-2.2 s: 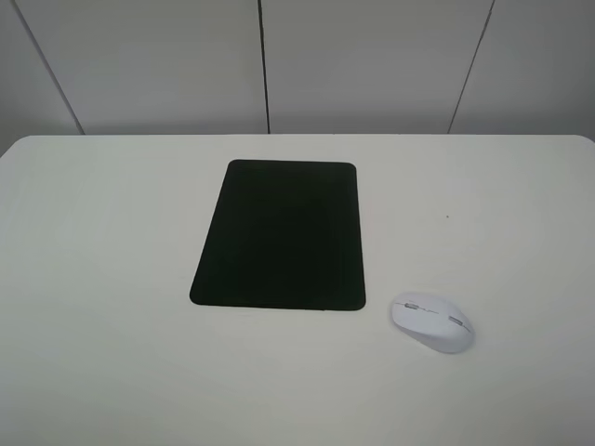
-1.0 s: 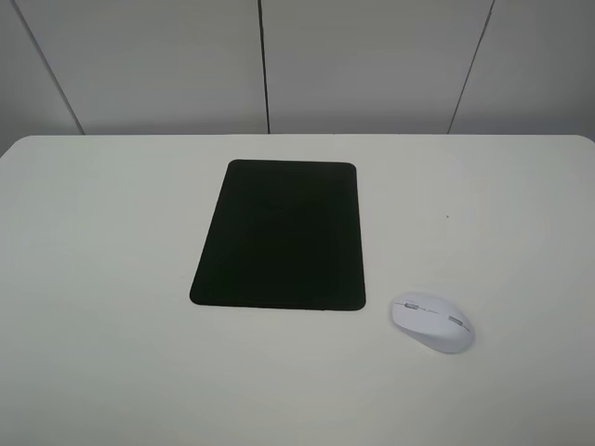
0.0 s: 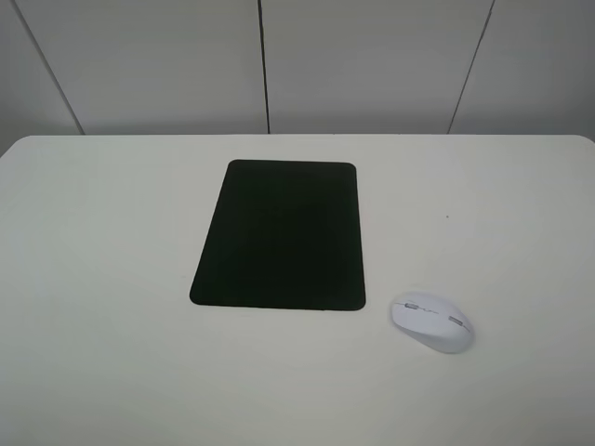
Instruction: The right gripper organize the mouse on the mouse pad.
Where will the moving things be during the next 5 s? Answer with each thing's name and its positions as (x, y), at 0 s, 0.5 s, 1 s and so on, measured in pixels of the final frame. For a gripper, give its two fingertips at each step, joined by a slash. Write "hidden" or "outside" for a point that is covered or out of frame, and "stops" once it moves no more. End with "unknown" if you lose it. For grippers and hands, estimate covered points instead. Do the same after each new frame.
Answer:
white computer mouse: (433, 322) (433, 322) (433, 322) (433, 322) (433, 322) (433, 322) (433, 322) (433, 323) (431, 325) (410, 274) (378, 226)
black robot gripper: outside outside (476, 276)/(491, 256) (433, 323)/(455, 288) (418, 336)/(446, 293) (415, 343)/(444, 298) (414, 350)/(444, 301) (414, 351)/(444, 303) (419, 349)/(441, 309) (390, 290)/(424, 262) (354, 234)/(398, 219)

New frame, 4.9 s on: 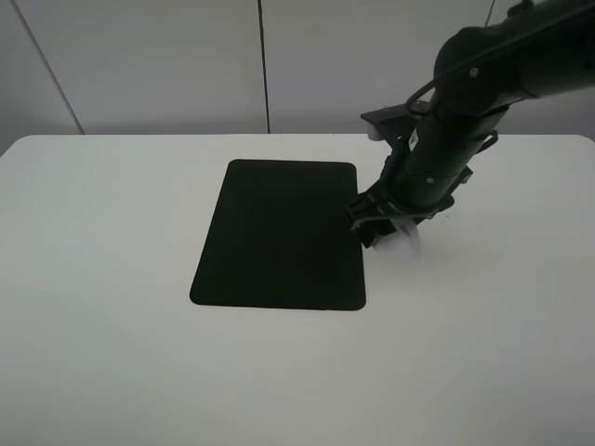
white computer mouse: (393, 235) (341, 209) (307, 207) (291, 213) stops
black robot gripper: (368, 244)/(412, 226) (319, 215)/(362, 208) (285, 213)/(328, 209) (270, 218)/(313, 216) (268, 223)/(313, 220) (266, 223)/(314, 221) (262, 221)/(318, 218) (263, 195)/(325, 193) (306, 190)/(369, 188) (425, 211)/(491, 213) (512, 229)/(591, 239)

